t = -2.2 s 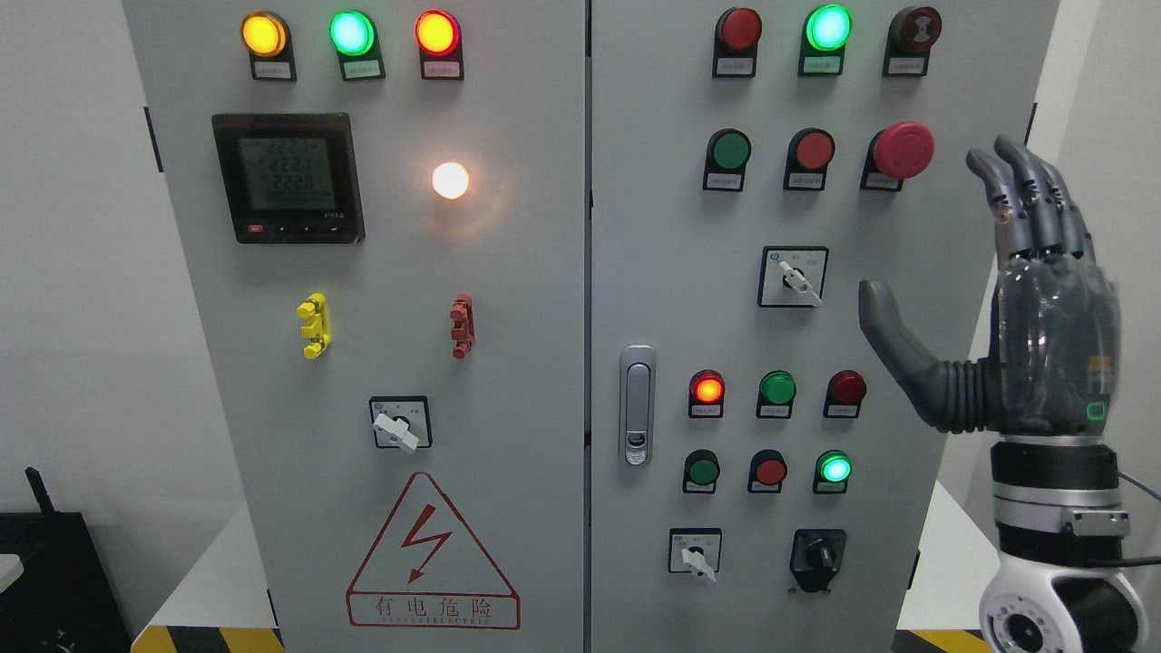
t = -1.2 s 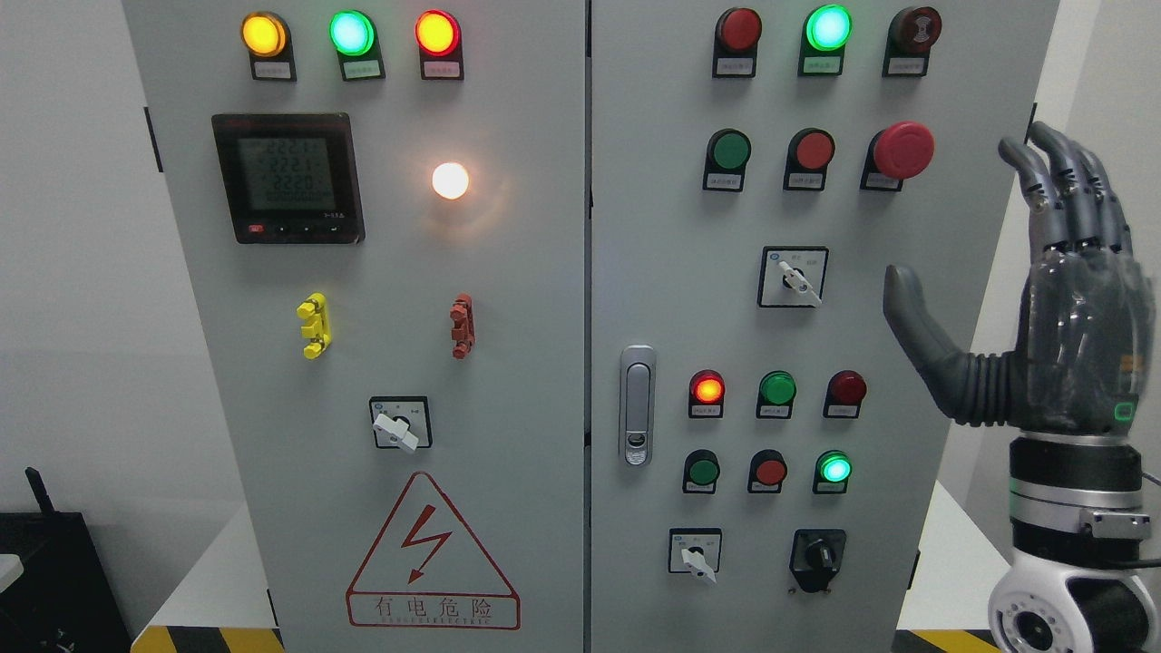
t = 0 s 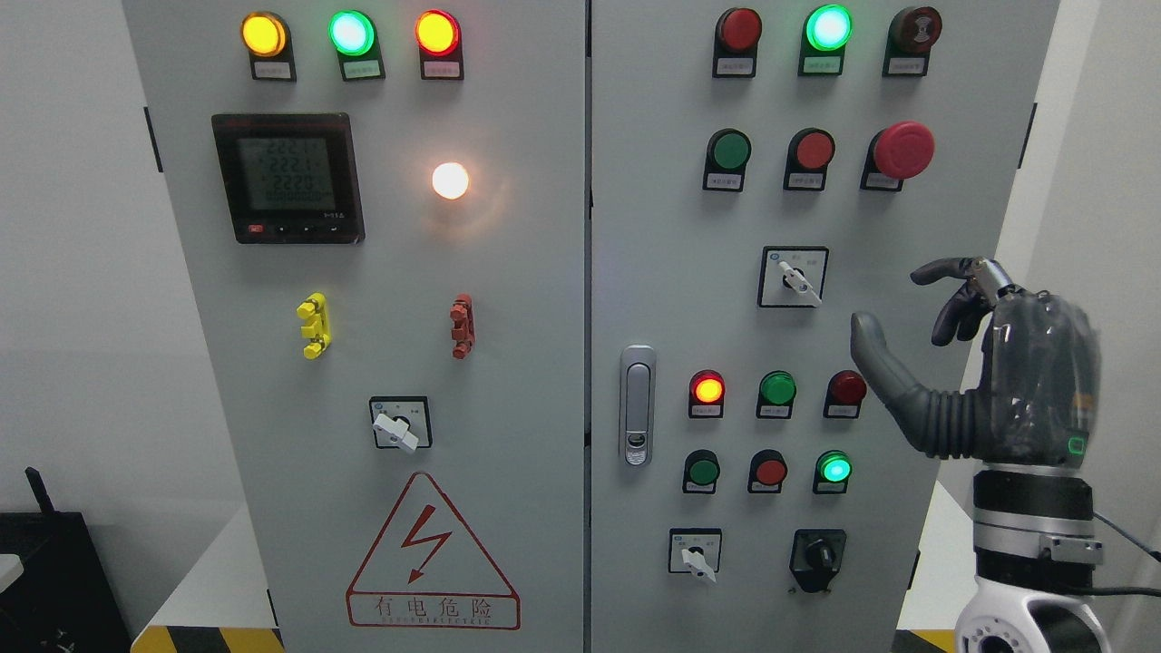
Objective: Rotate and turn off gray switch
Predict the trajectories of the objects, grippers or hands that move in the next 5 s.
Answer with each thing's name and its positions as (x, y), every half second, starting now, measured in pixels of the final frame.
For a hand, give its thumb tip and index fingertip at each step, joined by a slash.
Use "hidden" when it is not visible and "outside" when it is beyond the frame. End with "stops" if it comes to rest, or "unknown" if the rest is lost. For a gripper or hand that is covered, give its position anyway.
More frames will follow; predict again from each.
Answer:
gray five-fingered robot hand: (862, 316)/(912, 278) (840, 326)/(897, 296) (825, 317)/(881, 298) (814, 302)/(866, 292) (800, 293)/(851, 285) (787, 292)/(838, 285) (775, 294)/(828, 289) (770, 292)/(822, 290) (764, 289)/(815, 290) (756, 286)/(808, 288) (755, 285)/(807, 287)

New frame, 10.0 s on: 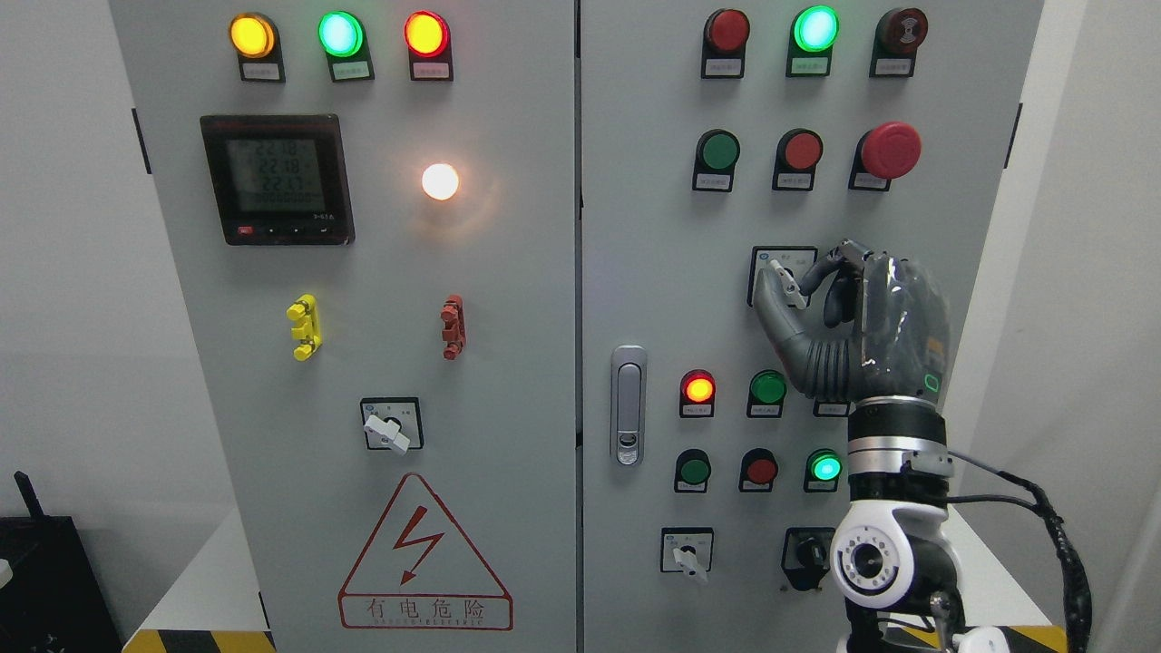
gray five-fingered robot hand: (762, 272)/(800, 287) (771, 270)/(804, 297) (776, 264)/(805, 299) (775, 263)/(805, 299) (772, 262)/(805, 299) (769, 261)/(805, 299) (782, 259)/(815, 296) (790, 259)/(824, 295) (795, 269)/(829, 299) (802, 300)/(838, 319) (803, 375)/(838, 324)

